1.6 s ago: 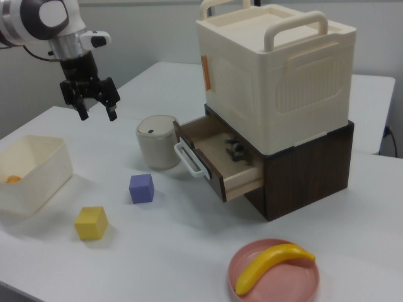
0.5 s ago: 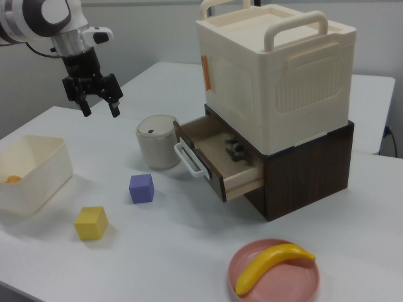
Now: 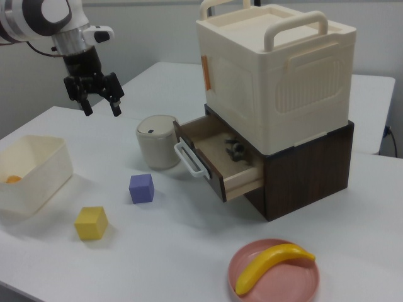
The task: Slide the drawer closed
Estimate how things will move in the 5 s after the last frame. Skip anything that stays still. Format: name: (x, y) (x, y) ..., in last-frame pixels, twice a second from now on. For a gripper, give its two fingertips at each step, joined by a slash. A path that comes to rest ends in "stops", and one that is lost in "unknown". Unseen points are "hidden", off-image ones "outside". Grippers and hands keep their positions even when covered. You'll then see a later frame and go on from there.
gripper: (117, 115)/(91, 115) (117, 115)/(91, 115) (118, 115)/(92, 115) (119, 115)/(93, 115) (120, 116)/(93, 116) (124, 131)/(98, 130) (124, 143)/(110, 144) (124, 145)/(124, 145) (161, 161)/(161, 161) (169, 165)/(169, 165) (172, 166)/(172, 166)

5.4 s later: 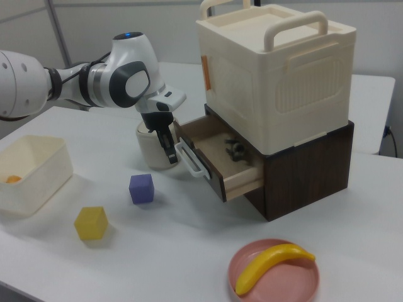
dark wooden drawer with white handle: (223, 152) (225, 151) (227, 150) (235, 147) (244, 144) (249, 142) (254, 140) (259, 138) stops
gripper: (174, 162)/(174, 162) (177, 162)/(177, 162) (179, 162)/(179, 162) (188, 157)/(188, 157) (196, 151)/(196, 151) (204, 152)/(203, 152) (211, 150)/(210, 150) (214, 149)/(214, 149) (216, 149)/(216, 149) (196, 163)/(188, 155) (152, 143)/(142, 138)

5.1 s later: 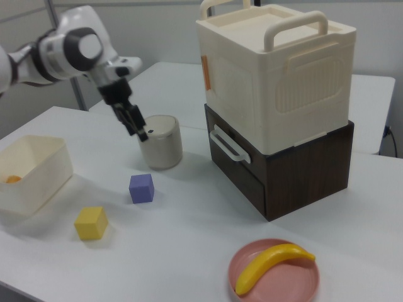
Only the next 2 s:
gripper: (147, 141)/(136, 136) (112, 119)/(89, 118) (102, 114)/(74, 116) stops

